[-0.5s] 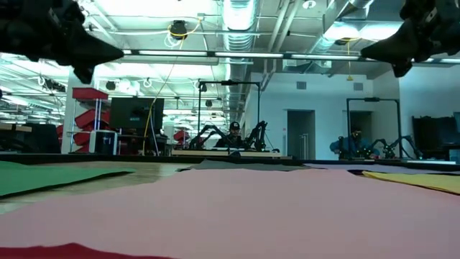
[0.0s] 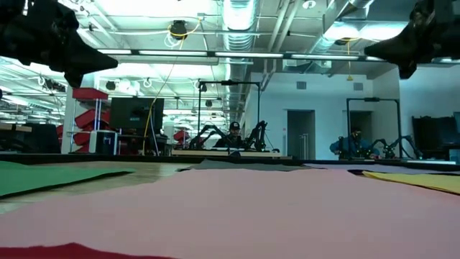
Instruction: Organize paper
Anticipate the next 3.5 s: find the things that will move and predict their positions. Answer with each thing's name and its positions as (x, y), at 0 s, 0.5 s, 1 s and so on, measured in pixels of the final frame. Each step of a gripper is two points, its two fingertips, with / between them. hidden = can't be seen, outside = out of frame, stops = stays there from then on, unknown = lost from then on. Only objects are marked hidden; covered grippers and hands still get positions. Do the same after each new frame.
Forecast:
right gripper: (364, 51)/(366, 49) (358, 66)/(359, 64) (351, 81)/(353, 80) stops

